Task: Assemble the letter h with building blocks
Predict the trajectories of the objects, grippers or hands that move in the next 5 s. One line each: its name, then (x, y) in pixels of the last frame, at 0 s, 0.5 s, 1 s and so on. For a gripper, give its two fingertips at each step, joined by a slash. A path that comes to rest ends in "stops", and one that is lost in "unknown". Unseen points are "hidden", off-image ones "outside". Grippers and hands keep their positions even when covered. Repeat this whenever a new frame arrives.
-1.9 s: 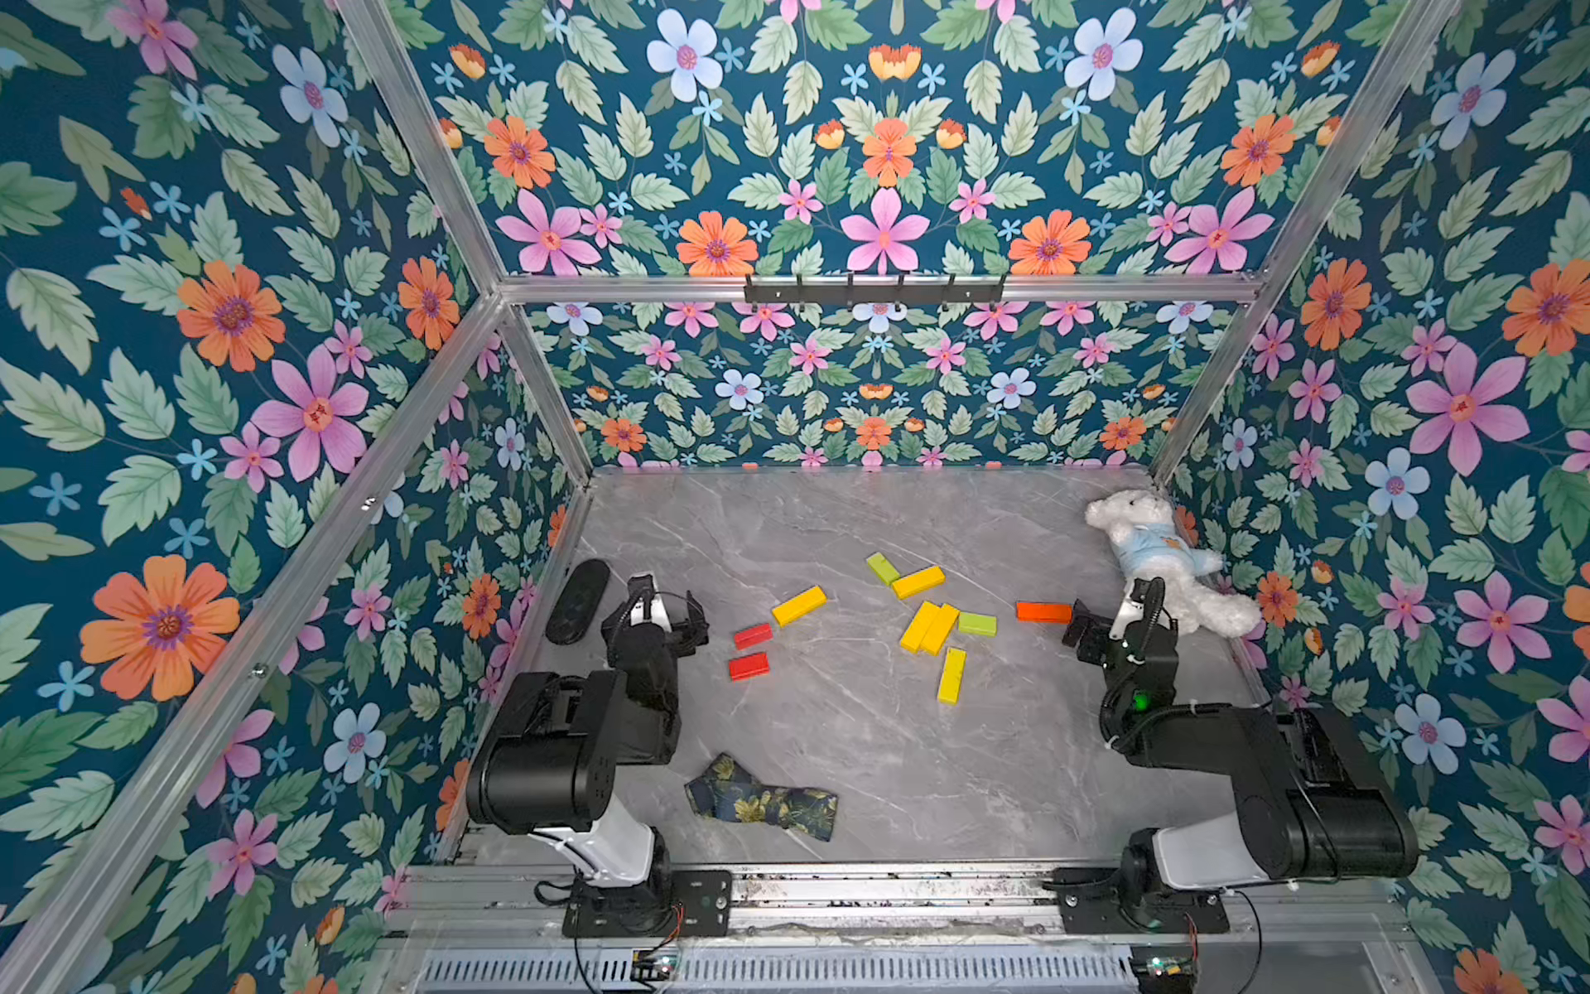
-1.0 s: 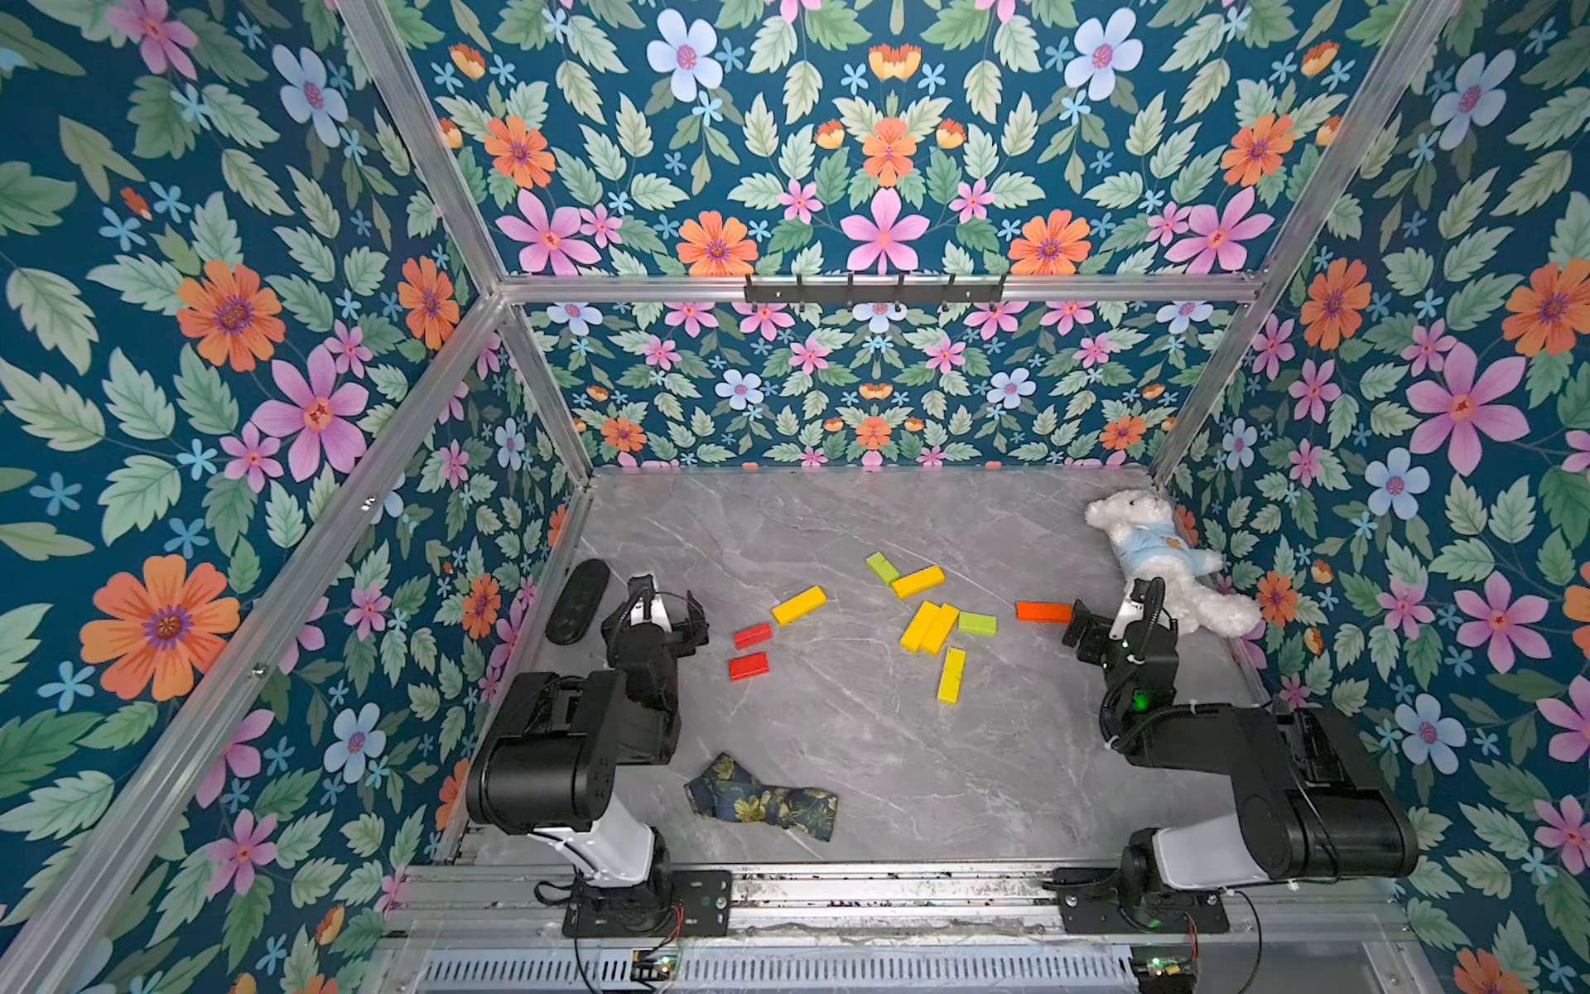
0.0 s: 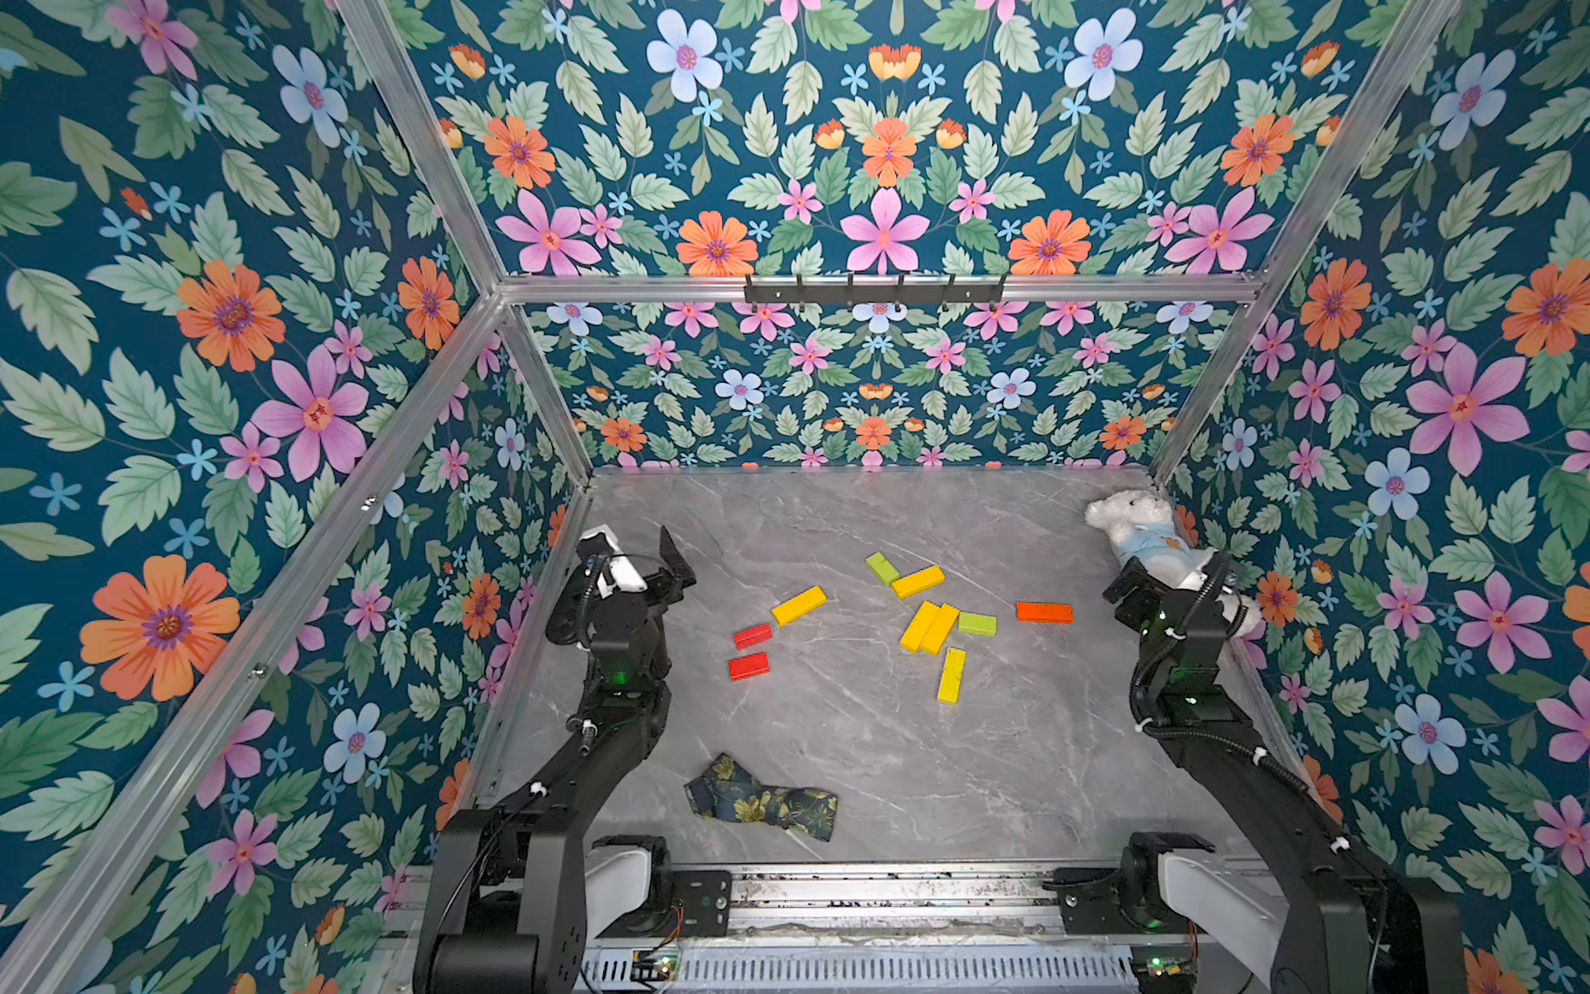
orange block: (1043, 611) (1043, 611) hidden hidden hidden (1043, 611) (1043, 611) (1043, 611) (1045, 617) (1007, 594) (905, 619)
robot's left gripper: (594, 554)/(658, 529) (614, 563)/(651, 518) (706, 585)/(752, 556) (733, 629)/(782, 606) (741, 636)/(790, 615) (746, 634)/(794, 615) (742, 635)/(790, 618) stops
robot's right gripper: (1133, 560)/(1191, 596) (1117, 566)/(1161, 608) (986, 590)/(1038, 609) (932, 600)/(964, 606) (996, 607)/(1038, 640) (1031, 598)/(1060, 639) (1031, 594)/(1057, 631) (1031, 599)/(1053, 631) (1038, 617)/(1051, 631) (1000, 585)/(1016, 592) (874, 615)/(892, 614)

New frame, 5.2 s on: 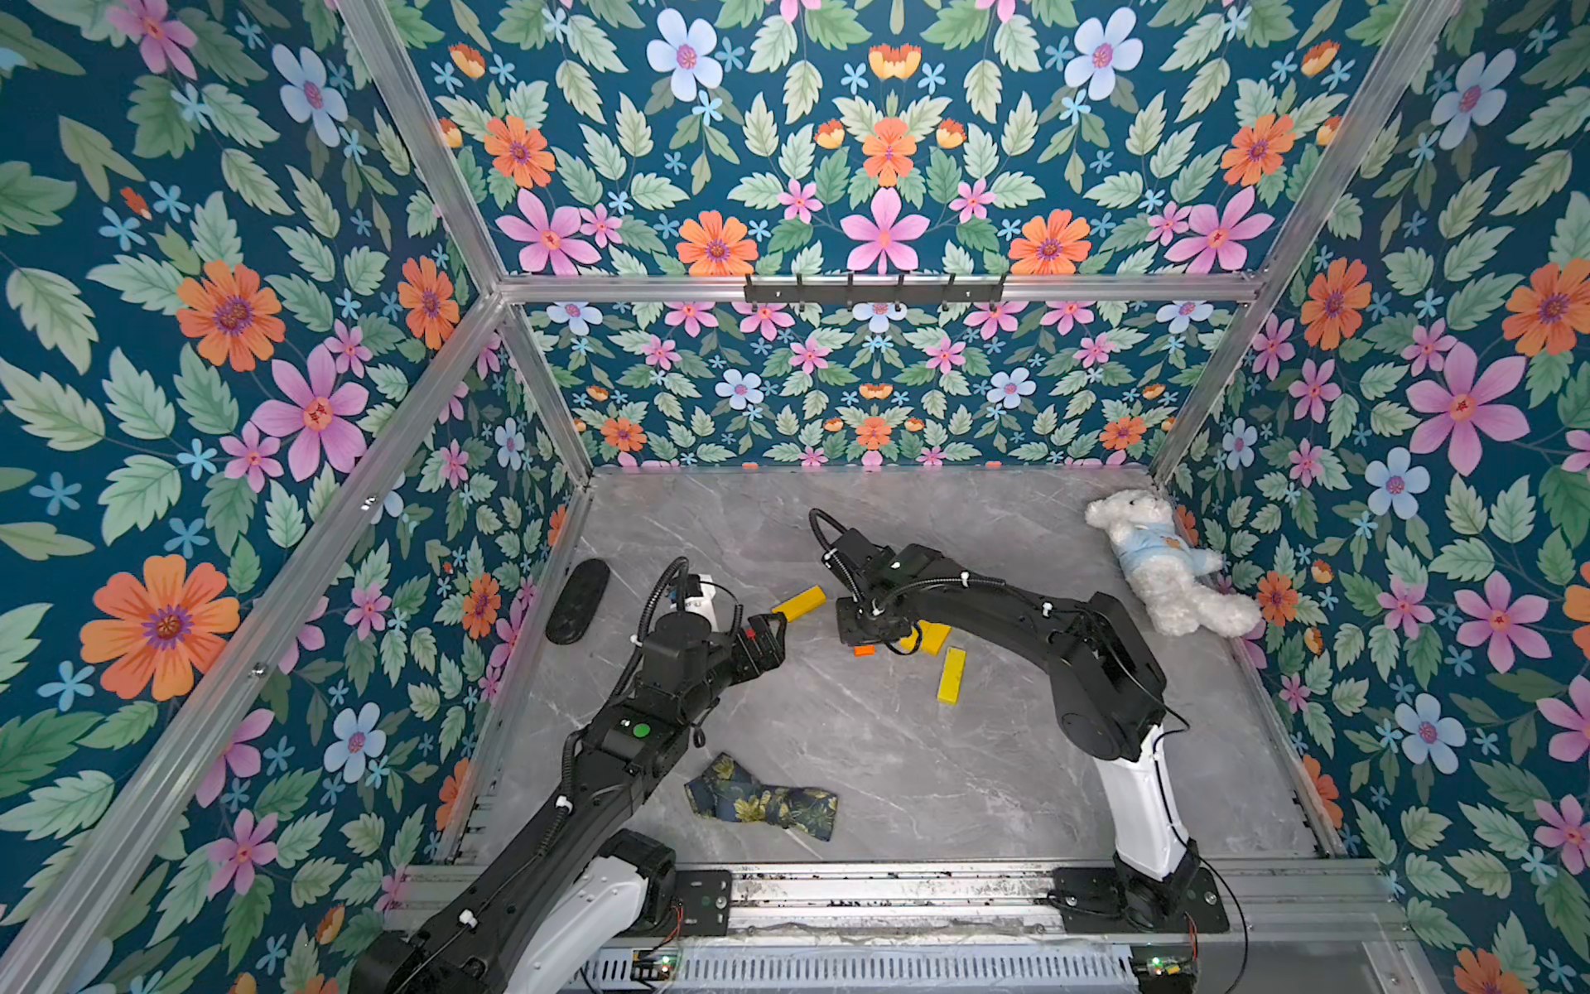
robot's left gripper: (731, 635)/(783, 618) (730, 635)/(782, 618) (727, 638)/(779, 621) (726, 638)/(779, 621) (720, 632)/(773, 614) (668, 630)/(722, 607) (621, 642)/(672, 616) (599, 652)/(648, 623) (604, 652)/(654, 624) stops
robot's right gripper: (852, 633)/(869, 632) (832, 651)/(850, 650) (831, 646)/(849, 645) (825, 640)/(852, 639) (814, 619)/(859, 618) (743, 649)/(793, 640) (728, 658)/(778, 648) stops

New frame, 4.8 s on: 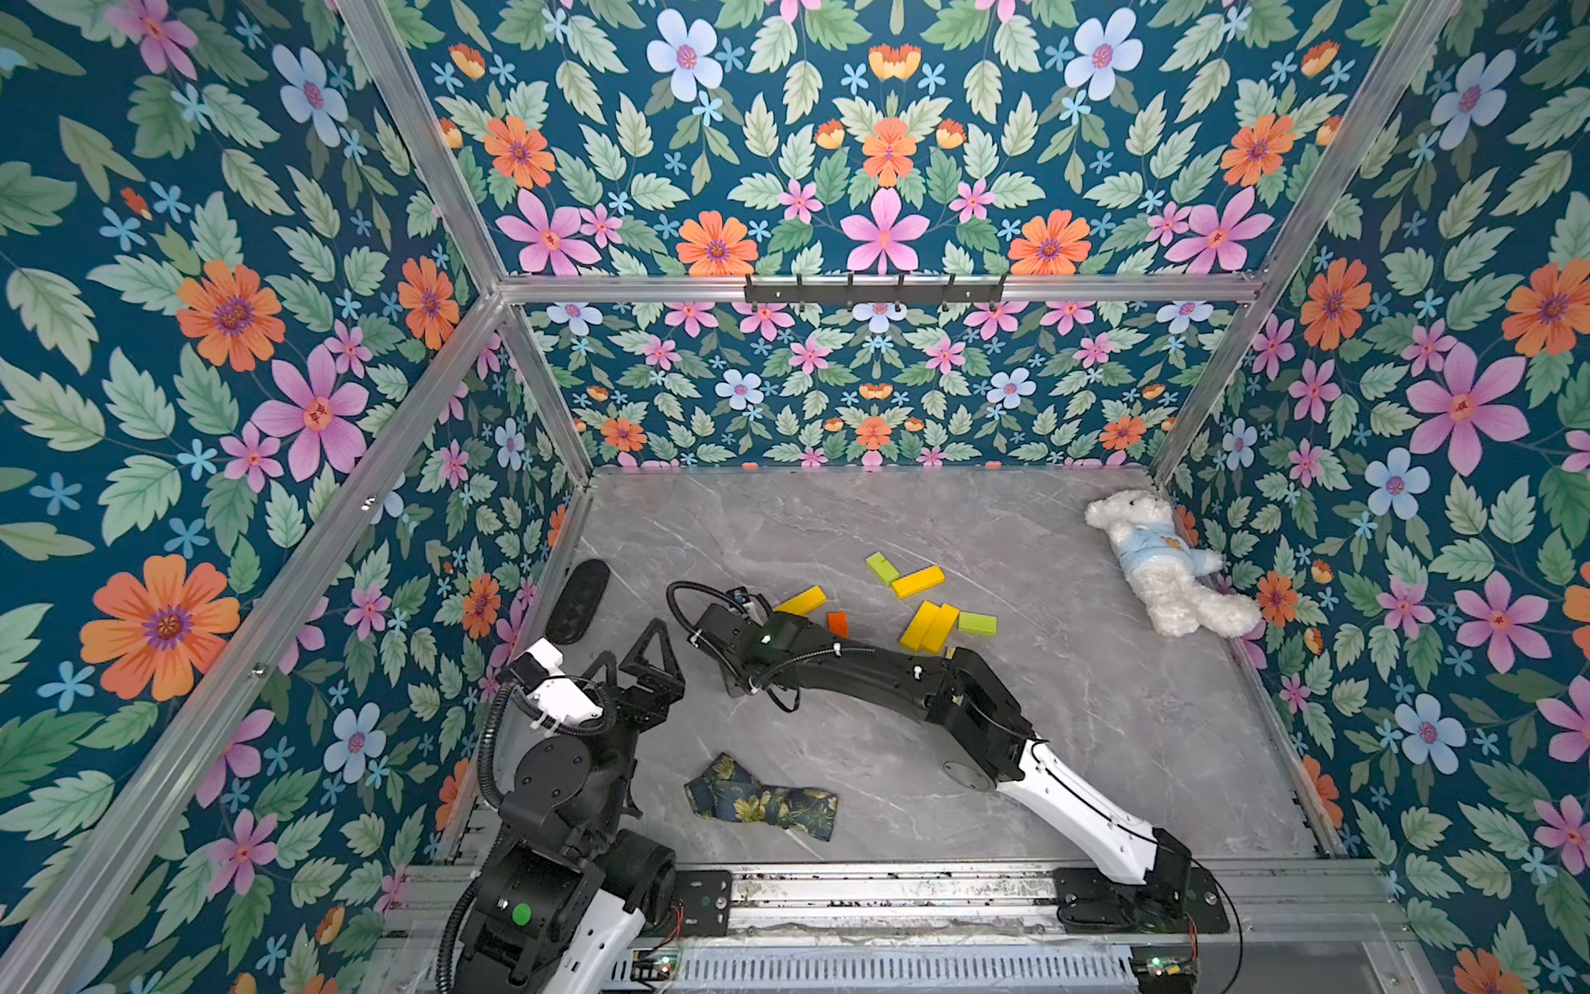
robot's right gripper: (738, 668)/(773, 655) (744, 651)/(781, 639) (785, 662)/(824, 653) (817, 674)/(857, 669) (847, 689)/(886, 688) (843, 687)/(881, 687) (835, 682)/(872, 682) (837, 677)/(875, 676) stops

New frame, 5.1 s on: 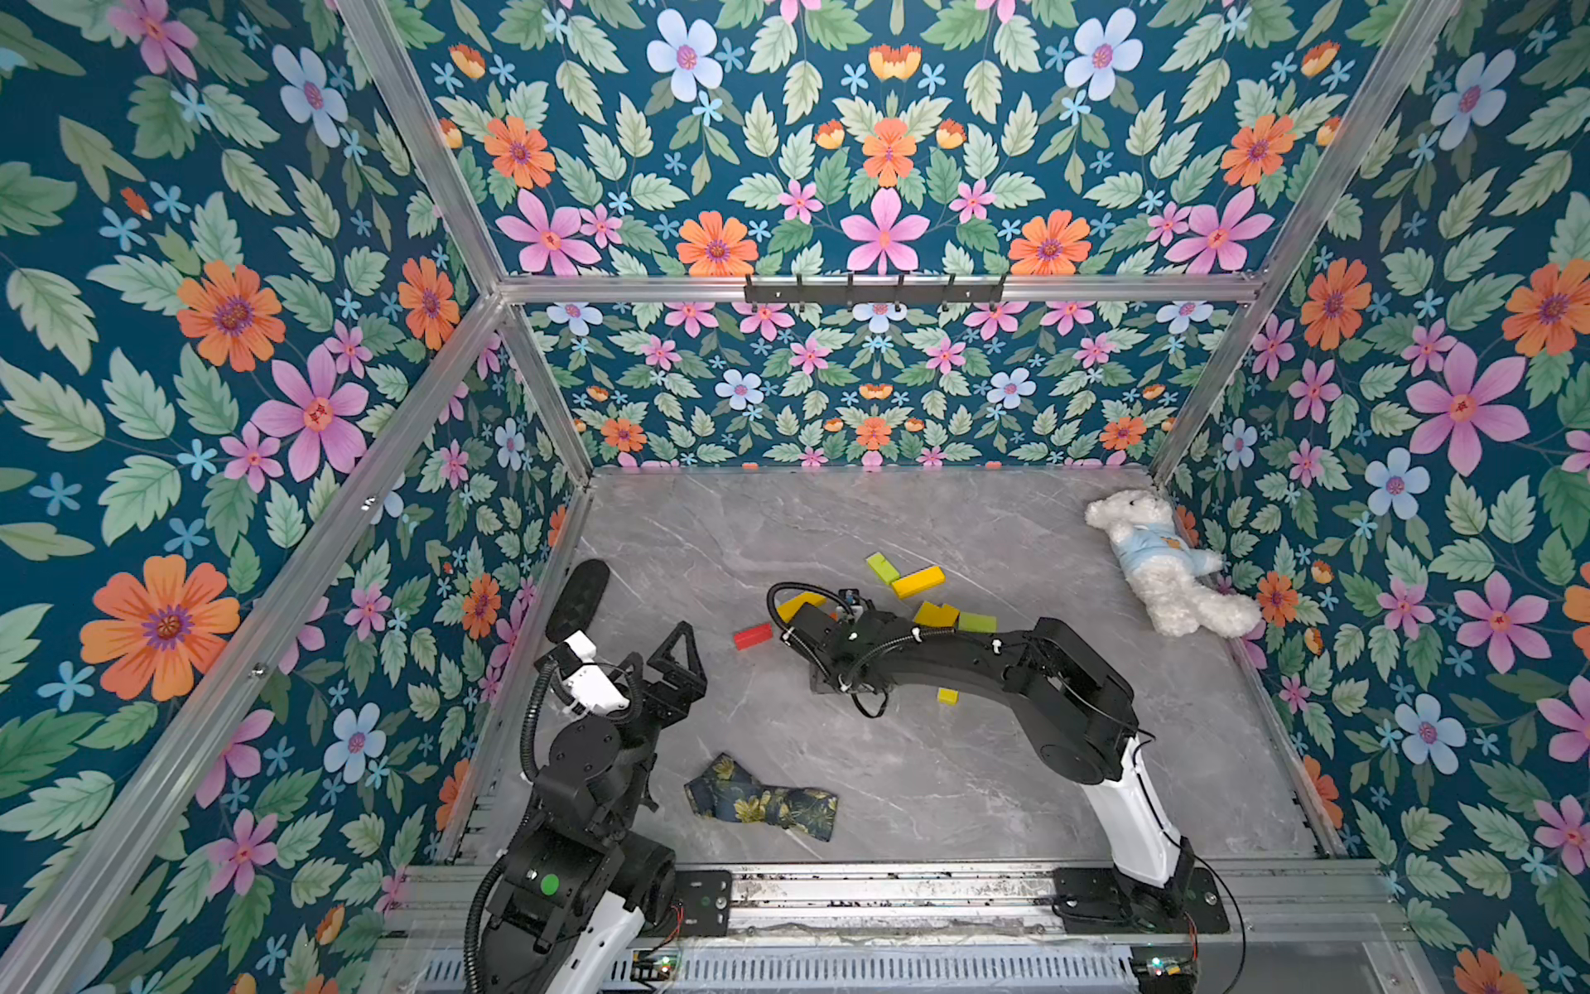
red block: (753, 634) (753, 634) (753, 634) (753, 634) hidden hidden (755, 641) (781, 656) (860, 758) hidden hidden
robot's right gripper: (828, 670)/(874, 669) (811, 631)/(861, 627) (732, 617)/(770, 608) (721, 622)/(756, 613) (737, 658)/(769, 647) (740, 651)/(774, 634) (748, 656)/(762, 649) (772, 663)/(780, 659) (875, 772)/(882, 770) (885, 785)/(910, 774) (871, 767)/(897, 755)

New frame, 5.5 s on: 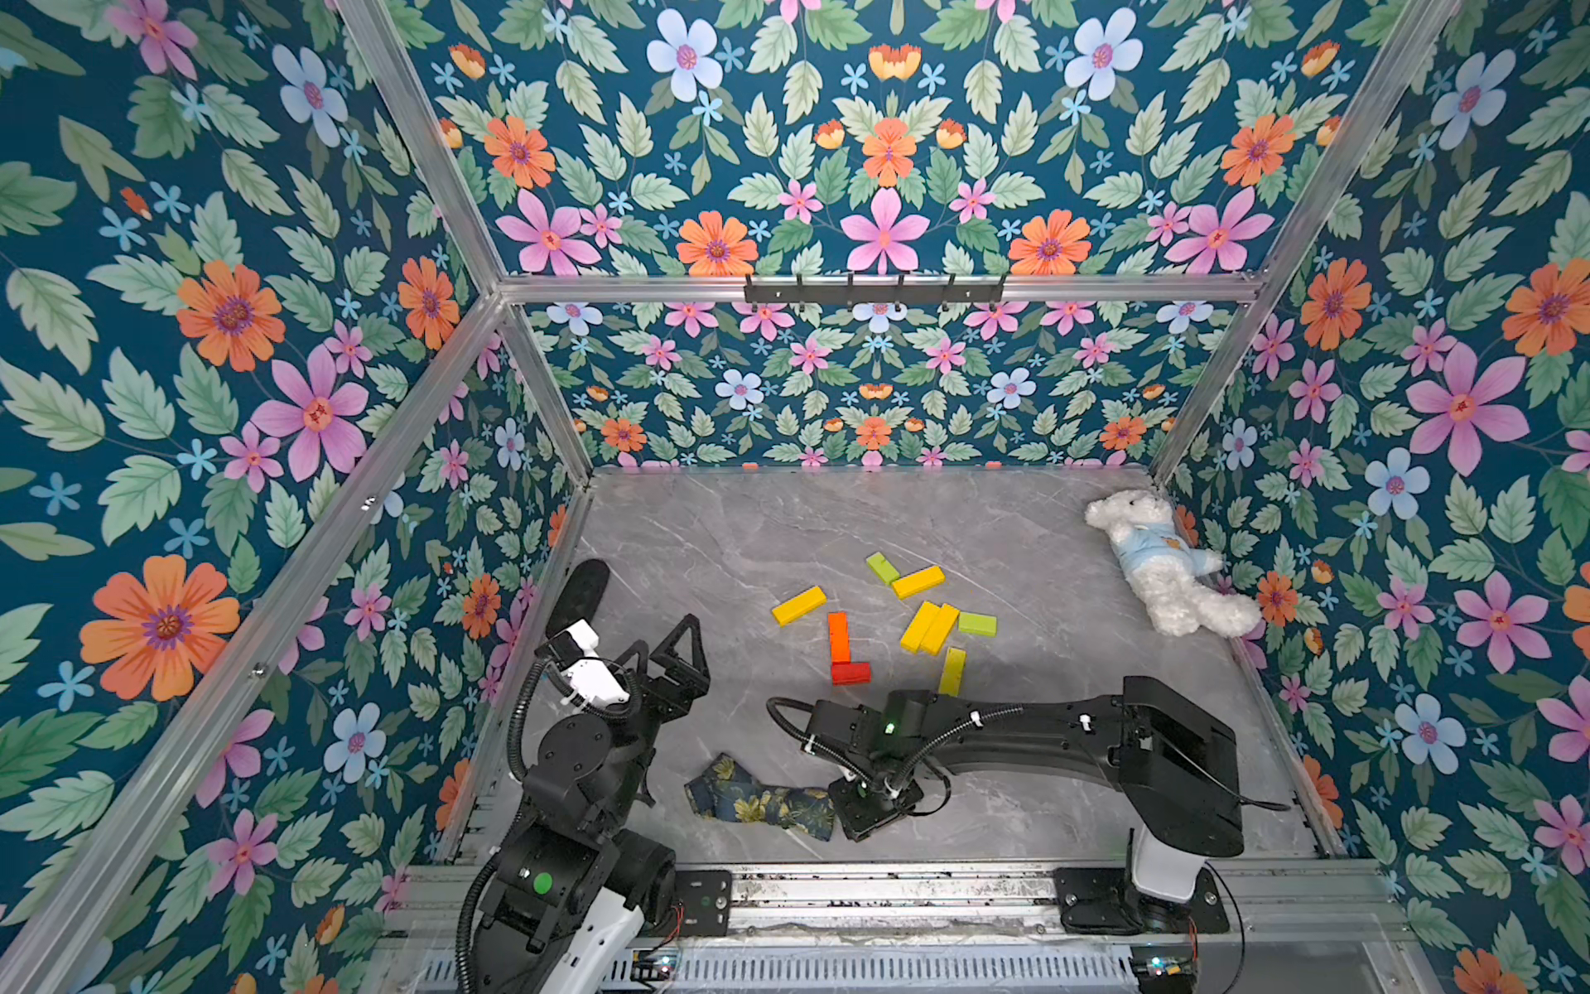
red block: hidden hidden (894, 775) hidden hidden hidden hidden hidden hidden hidden (897, 671)
robot's left gripper: (646, 642)/(696, 618) (645, 642)/(694, 619) (646, 644)/(695, 622) (647, 645)/(695, 626) (647, 646)/(695, 627) (667, 642)/(716, 623) (751, 644)/(799, 630) (771, 644)/(818, 633) (797, 668)/(854, 678) stops
robot's right gripper: (847, 832)/(872, 819) (890, 774)/(920, 762) (883, 767)/(935, 768) (867, 767)/(923, 780) (877, 771)/(919, 779) (891, 741)/(932, 738) (892, 684)/(928, 677) (885, 674)/(920, 664) stops

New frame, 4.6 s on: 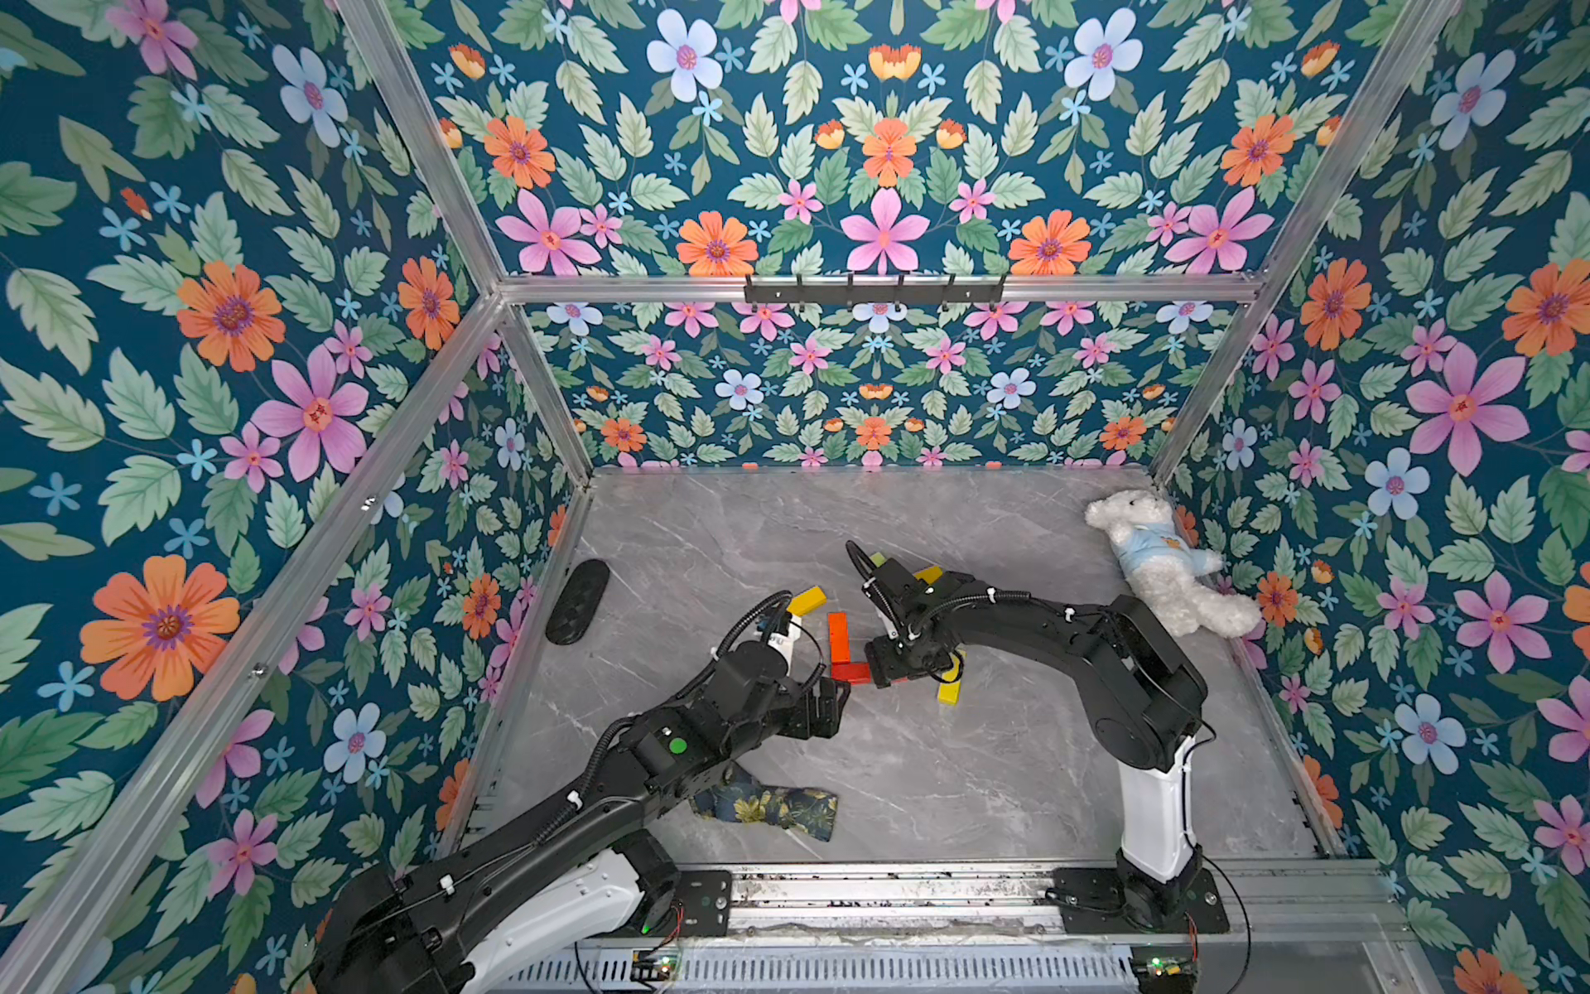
robot's right gripper: (877, 678)/(919, 668) (889, 672)/(925, 666) (889, 675)/(920, 674) (883, 672)/(912, 672) (878, 670)/(906, 669) (878, 671)/(909, 670) (870, 646)/(898, 645) stops

